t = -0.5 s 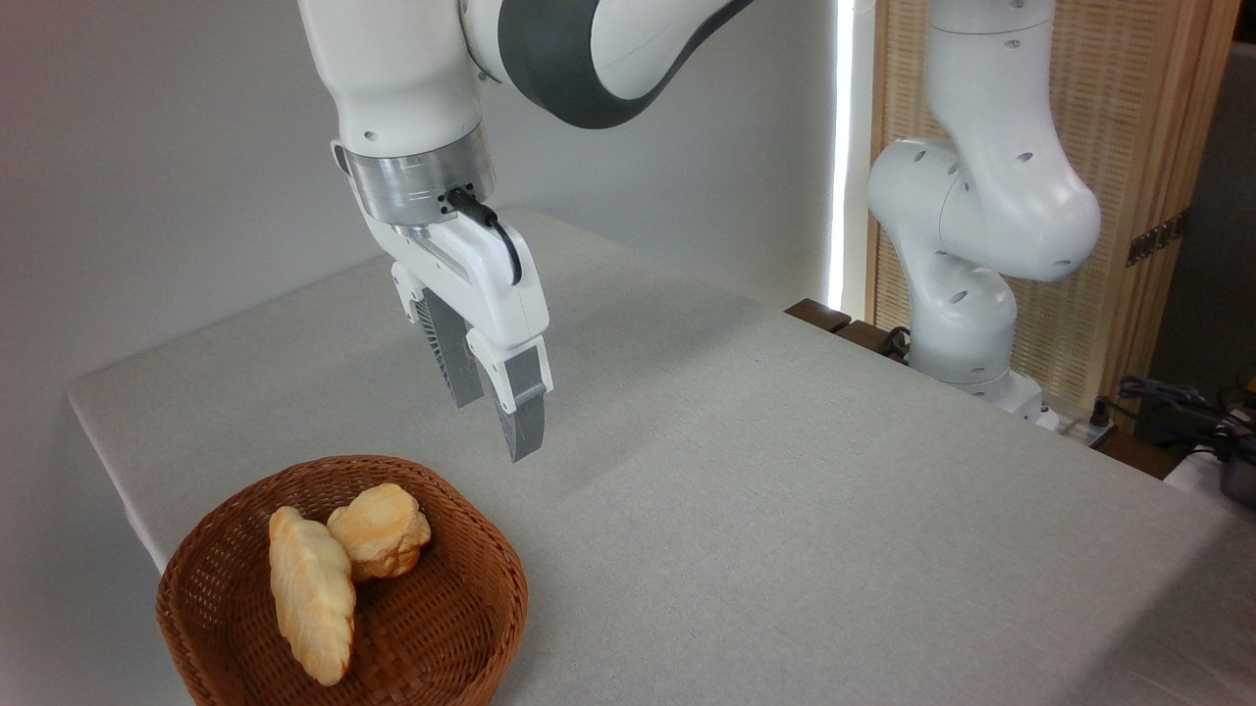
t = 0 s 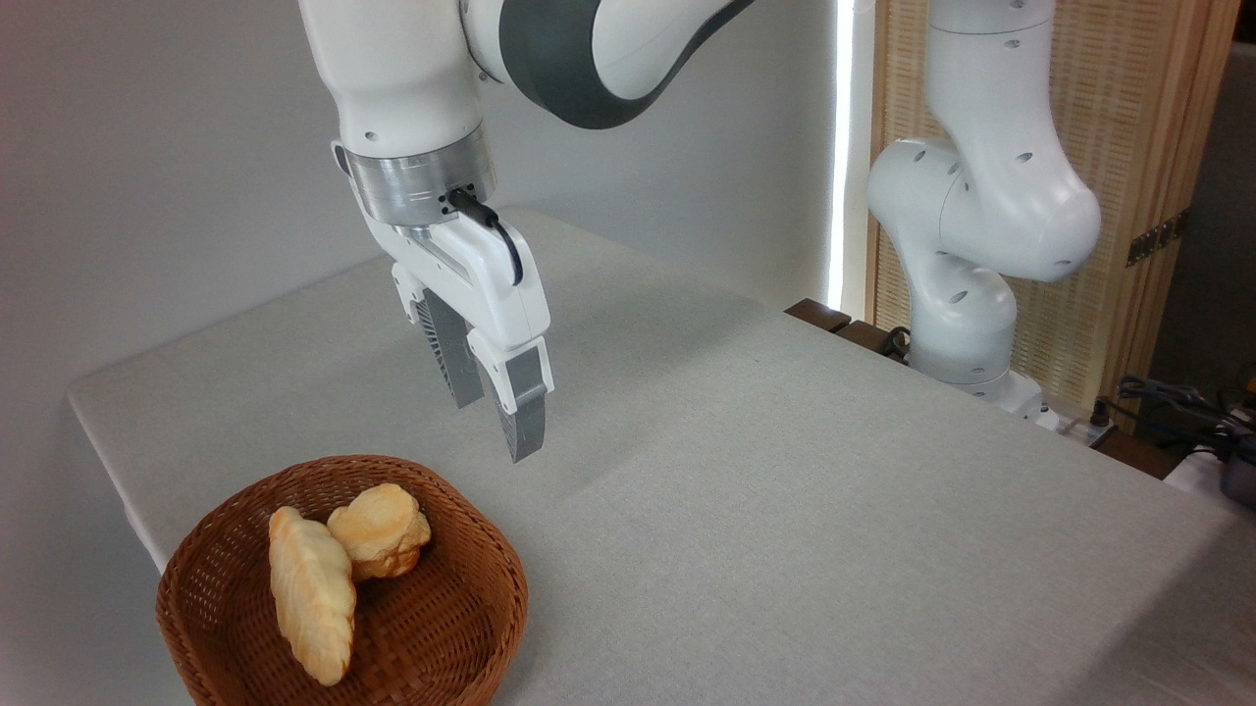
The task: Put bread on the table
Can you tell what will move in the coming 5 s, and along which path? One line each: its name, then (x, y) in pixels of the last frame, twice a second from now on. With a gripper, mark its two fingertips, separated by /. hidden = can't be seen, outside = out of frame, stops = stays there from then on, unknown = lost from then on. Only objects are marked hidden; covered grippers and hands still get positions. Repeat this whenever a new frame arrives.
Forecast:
round bread roll: (379, 531) (379, 531) (379, 531) (379, 531) (379, 531) (379, 531) (378, 531) (371, 531) (365, 531) (381, 515) (431, 473)
robot gripper: (469, 402)/(526, 455) (469, 402)/(526, 455) (469, 402)/(526, 455) (459, 404)/(516, 457) (377, 441)/(438, 502) (343, 478)/(400, 531) (347, 502)/(397, 552) (343, 501)/(388, 548) (340, 500)/(380, 544) (358, 485)/(395, 525) (409, 447)/(444, 483)

